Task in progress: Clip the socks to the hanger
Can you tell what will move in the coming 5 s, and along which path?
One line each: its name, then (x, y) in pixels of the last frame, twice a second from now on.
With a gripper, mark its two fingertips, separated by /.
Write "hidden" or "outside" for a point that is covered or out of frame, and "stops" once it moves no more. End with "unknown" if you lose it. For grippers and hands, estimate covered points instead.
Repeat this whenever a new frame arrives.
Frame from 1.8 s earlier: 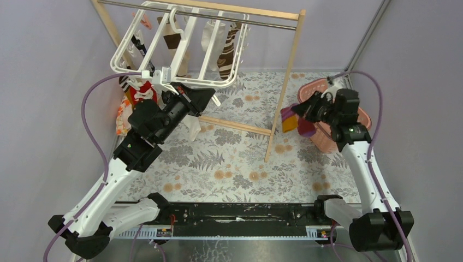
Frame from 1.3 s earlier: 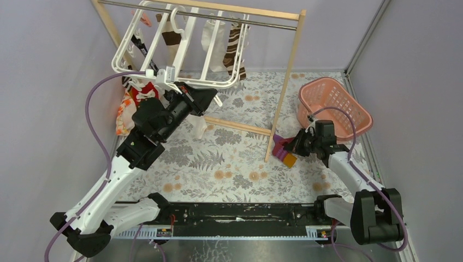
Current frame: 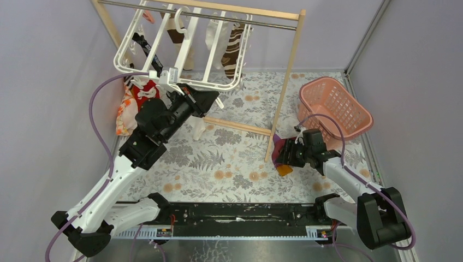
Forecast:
purple sock with orange cuff: (281, 154) (278, 156) (276, 154) (269, 144) (254, 126) (250, 123) (247, 119) (247, 118) (247, 118) (246, 116) (246, 115)
white plastic clip hanger: (186, 44) (185, 44) (186, 44) (187, 44) (190, 44) (192, 44) (193, 43) (195, 44) (197, 45) stops
robot's left gripper: (217, 92)/(217, 92) (217, 92)/(217, 92) (217, 92)/(217, 92) (218, 92)/(218, 92) (223, 92)/(223, 92) (225, 89)/(225, 89) (226, 88)/(226, 88) (228, 88)/(228, 88) stops
robot's right gripper: (276, 161)/(285, 162) (273, 169)/(277, 170) (272, 161)/(272, 161) (261, 145)/(261, 145) (248, 120)/(248, 120) (247, 113)/(247, 113) (244, 113)/(244, 113) (244, 112)/(244, 112) (243, 108)/(243, 108) (241, 107)/(241, 107) (240, 105)/(240, 105)

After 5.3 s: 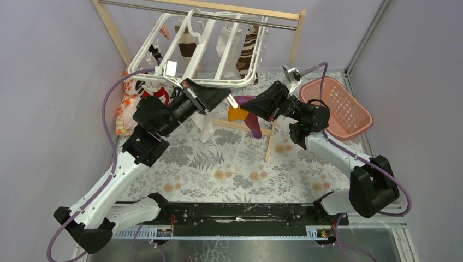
purple sock with orange cuff: (246, 114) (245, 113) (245, 114) (243, 114) (240, 113) (229, 116) (236, 113) (240, 103) (249, 100) (253, 100) (255, 99)
robot's left gripper: (230, 89)/(230, 89) (230, 89)/(230, 89) (230, 89)/(230, 89) (230, 91)/(232, 90) (229, 94)/(237, 92) (202, 103)/(217, 98) (178, 108)/(196, 104) (179, 125)/(198, 123) (180, 130)/(200, 127) (176, 130)/(196, 127) (175, 130)/(195, 127)
robot's right gripper: (241, 104)/(241, 104) (238, 101)/(238, 101) (238, 102)/(238, 102) (237, 104)/(237, 104) (237, 107)/(235, 101) (236, 113)/(231, 102) (242, 124)/(247, 115) (271, 113)/(282, 111) (301, 109)/(312, 111) (300, 112)/(310, 114) (299, 113)/(310, 116)

